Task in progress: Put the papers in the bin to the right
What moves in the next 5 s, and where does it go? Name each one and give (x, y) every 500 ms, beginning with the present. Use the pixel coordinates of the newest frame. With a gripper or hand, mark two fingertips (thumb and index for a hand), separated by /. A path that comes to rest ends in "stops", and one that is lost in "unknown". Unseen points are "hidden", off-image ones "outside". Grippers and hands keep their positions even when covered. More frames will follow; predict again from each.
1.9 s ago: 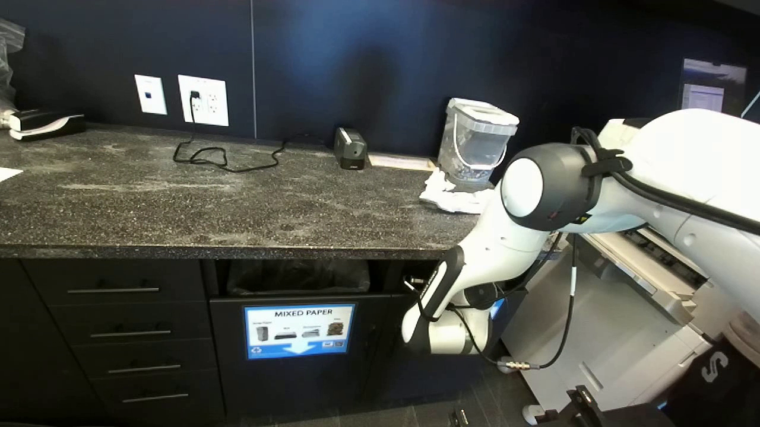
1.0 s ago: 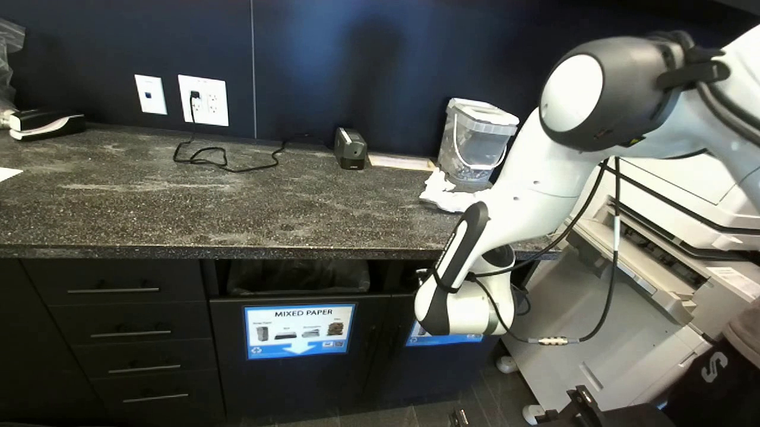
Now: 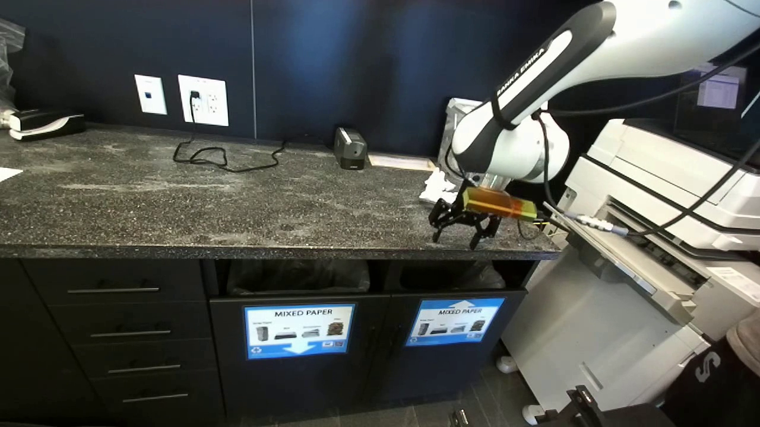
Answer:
gripper: (471, 247)/(436, 241) (477, 217)/(443, 205) (473, 205)/(446, 189) (469, 203)/(449, 186) (456, 199)/(439, 182) (445, 204)/(429, 189) (442, 210)/(427, 195) (445, 213)/(430, 198) (448, 212)/(433, 197) (448, 213)/(434, 200) (445, 212)/(438, 206)

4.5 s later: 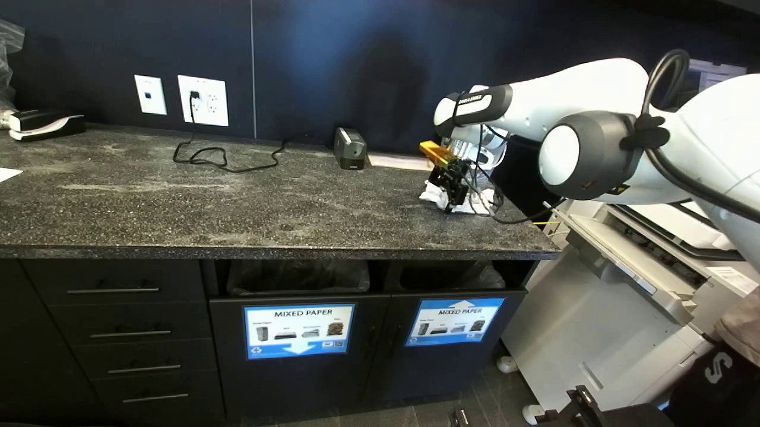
large crumpled white paper: (458, 200) (459, 199) (463, 201) (466, 203) (469, 205) (464, 210) (463, 220) (470, 244) (482, 287) (481, 317) (464, 319)
gripper: (449, 213)/(433, 199) (446, 212)/(438, 206) (445, 210)/(443, 208) (447, 211)/(444, 210) (462, 222)/(458, 221) (456, 223)/(453, 223) (466, 240)/(462, 239) (484, 264)/(479, 263) (509, 316)/(504, 316) (513, 357)/(508, 357) (476, 373)/(470, 374)

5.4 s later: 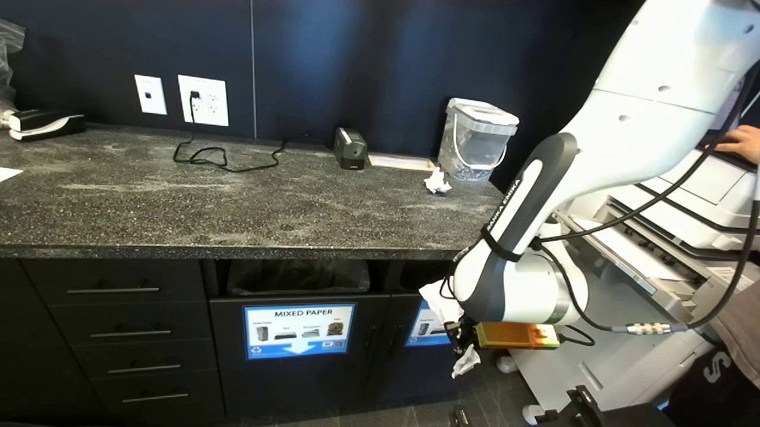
large crumpled white paper: (451, 321) (454, 307) (457, 293) (456, 288) (455, 282) (453, 281) (450, 280) (445, 281) (441, 278) (440, 279) (435, 283)
human hand: (710, 148)/(721, 136) (705, 148)/(721, 138) outside outside outside outside outside outside outside (623, 242)/(614, 252) (629, 230)/(621, 237)
gripper: (463, 357)/(459, 357) (462, 338)/(457, 338) (457, 315)/(453, 314) (450, 292)/(446, 292) (449, 289)/(446, 289) (448, 284)/(444, 283) (445, 276)/(441, 276) (439, 277)/(435, 277) (436, 273)/(431, 273) (442, 274)/(424, 273) (448, 277)/(423, 276)

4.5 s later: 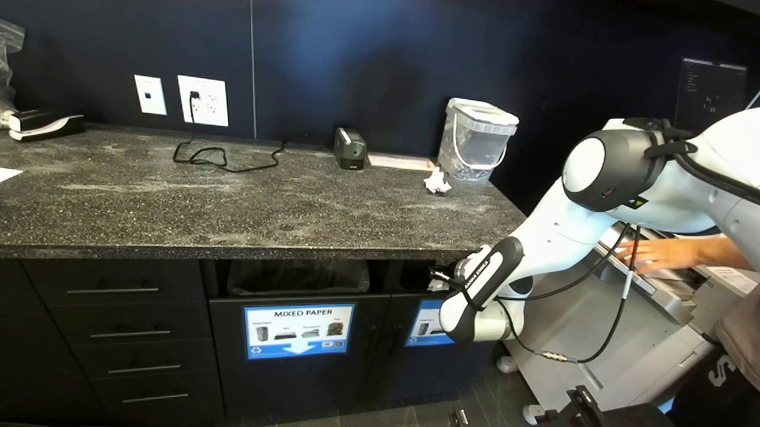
human hand: (622, 243)/(614, 253) (629, 230)/(621, 237) outside outside outside outside outside (705, 139)/(714, 130) (700, 144)/(711, 135) outside outside
gripper: (442, 274)/(425, 273) (448, 277)/(423, 276) (449, 280)/(425, 280) (454, 285)/(429, 287) (468, 281)/(440, 283) (476, 243)/(447, 244) (484, 191)/(455, 190) (481, 169)/(453, 168) (468, 170)/(442, 169) (456, 174)/(431, 174) (451, 178)/(428, 179)

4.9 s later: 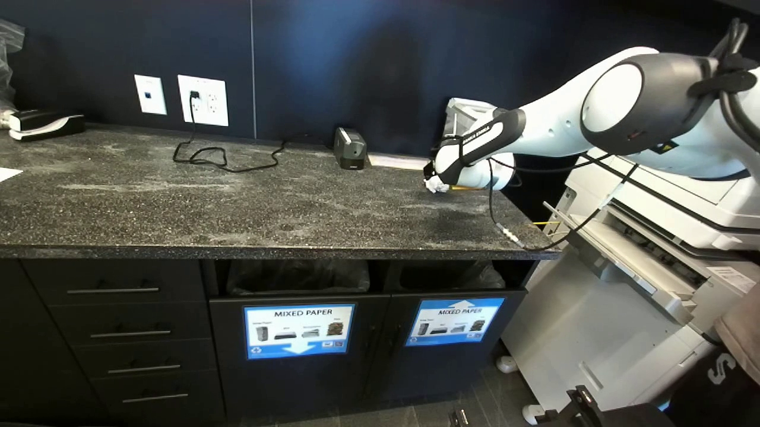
small crumpled white paper: (437, 183) (437, 183) (437, 183) (437, 184) (437, 186) (440, 192) (444, 199) (450, 210) (458, 226) (454, 244) (451, 267)
gripper: (452, 177)/(428, 178) (451, 181)/(427, 182) (445, 184)/(429, 184) (438, 185)/(432, 186) (437, 188)/(432, 189) (438, 193)/(433, 194) (441, 201)/(437, 202) (449, 213)/(444, 214) (455, 232)/(450, 233) (453, 246)/(447, 247) (447, 272)/(441, 273)

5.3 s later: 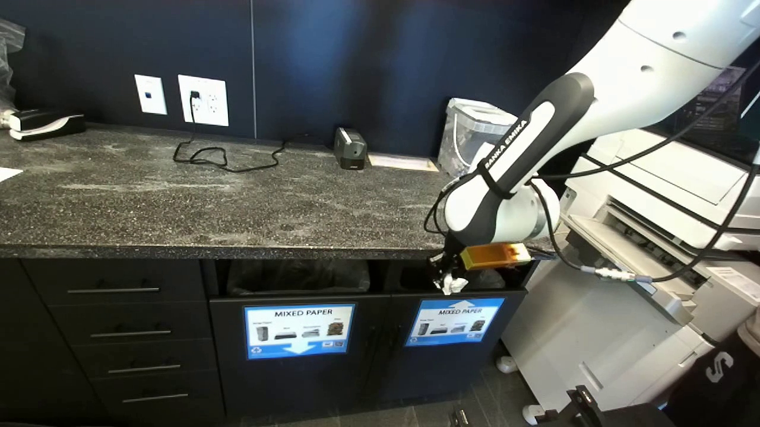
small crumpled white paper: (450, 283) (453, 292) (451, 284) (443, 281) (439, 280) (436, 279) (433, 279) hidden hidden hidden hidden
gripper: (446, 286)/(440, 287) (447, 291)/(441, 292) (450, 293)/(443, 293) (442, 283)/(436, 282) (436, 281)/(431, 280) (431, 272)/(426, 271) (431, 273)/(423, 272) (438, 276)/(417, 273) (441, 276)/(417, 273) (451, 280)/(424, 280) (462, 287)/(434, 289)

